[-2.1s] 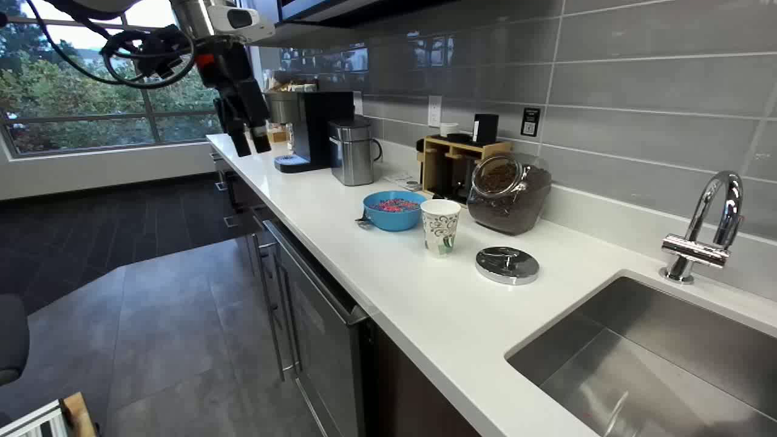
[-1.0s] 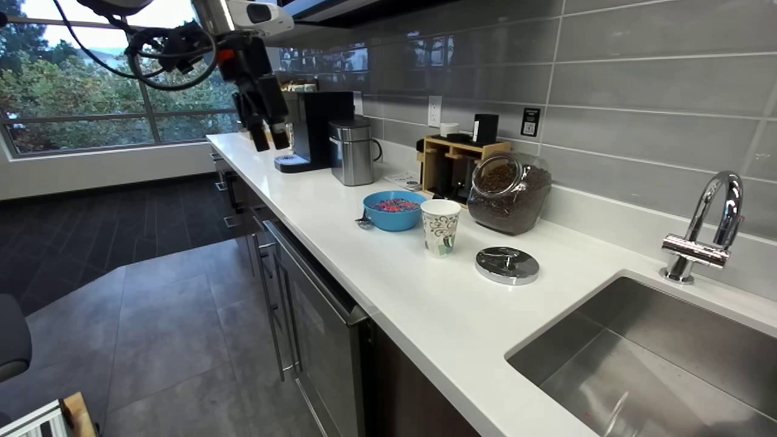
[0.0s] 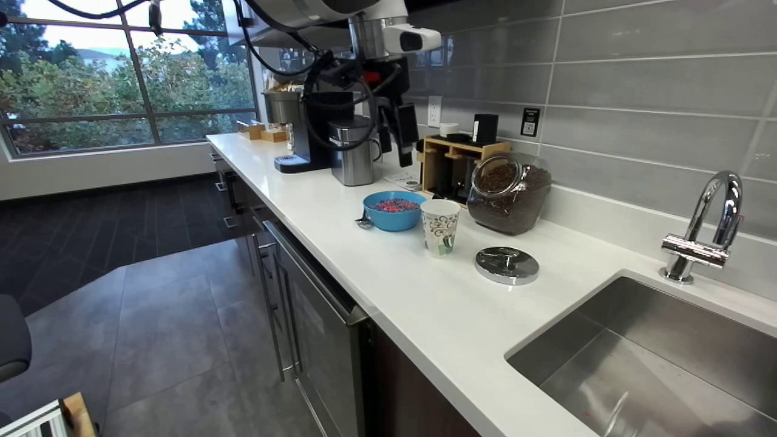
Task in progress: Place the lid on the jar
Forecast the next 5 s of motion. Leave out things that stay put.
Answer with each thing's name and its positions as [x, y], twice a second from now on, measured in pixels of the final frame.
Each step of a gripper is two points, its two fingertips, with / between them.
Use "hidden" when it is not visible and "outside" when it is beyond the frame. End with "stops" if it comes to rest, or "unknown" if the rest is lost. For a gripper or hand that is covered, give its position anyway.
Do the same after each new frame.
gripper: [407, 166]/[388, 153] [446, 196]/[427, 179] [466, 207]/[449, 188] [473, 206]/[455, 187] [493, 218]/[472, 200] [506, 237]/[483, 220] [516, 251]/[493, 233] [518, 262]/[496, 243] [517, 265]/[496, 245] [520, 268]/[503, 252] [516, 271]/[501, 257]

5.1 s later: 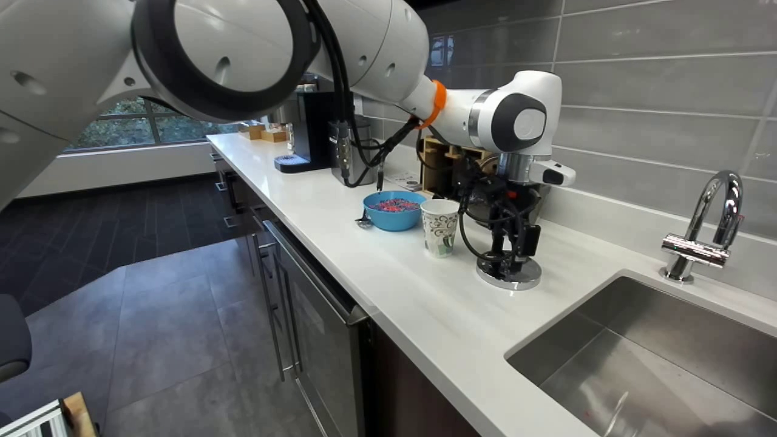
round chrome jar lid: [509, 269] [518, 269] [527, 268] [527, 268] [527, 268] [527, 268] [527, 268] [527, 268] [526, 269] [525, 257] [530, 217]
gripper: [516, 271]/[499, 255] [513, 273]/[499, 260] [507, 260]/[504, 258] [514, 238]/[513, 238] [519, 248]/[514, 243] [531, 255]/[514, 238] [543, 262]/[523, 242] [541, 271]/[523, 253] [535, 270]/[525, 259] [531, 268]/[522, 258] [546, 220]/[536, 210]

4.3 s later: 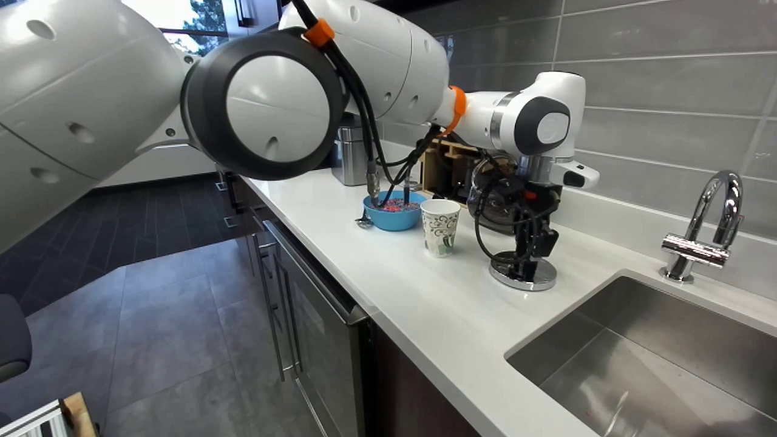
round chrome jar lid: [523, 271] [528, 231] [534, 191] [535, 161] [518, 168] [496, 165] [481, 162] [489, 166] [494, 169] stops
gripper: [532, 271]/[522, 260] [536, 240]/[527, 230] [556, 182]/[546, 171] [538, 160]/[531, 147] [528, 170]/[522, 155] [492, 165]/[485, 153] [484, 163]/[476, 152] [492, 167]/[483, 156] [498, 168]/[489, 158] stops

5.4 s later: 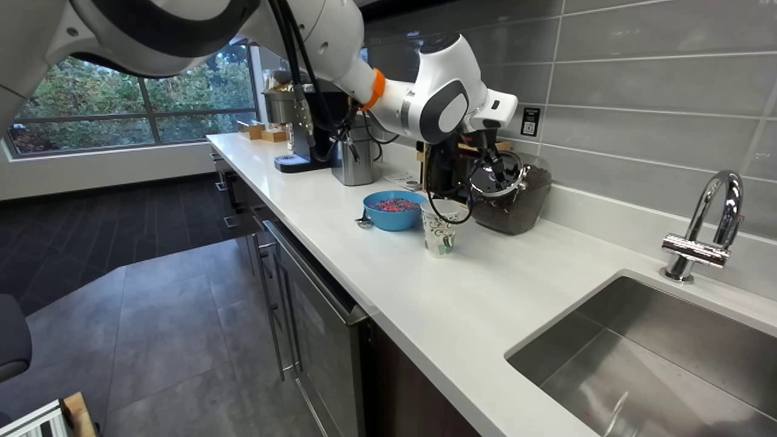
gripper: [500, 175]/[492, 164] [499, 175]/[492, 164] [498, 175]/[490, 164] [498, 175]/[490, 164] [498, 174]/[489, 165] [499, 173]/[489, 165] [499, 173]/[488, 165] [503, 175]/[482, 160] [504, 175]/[483, 159] [510, 167]/[488, 152] [489, 145]/[462, 135]

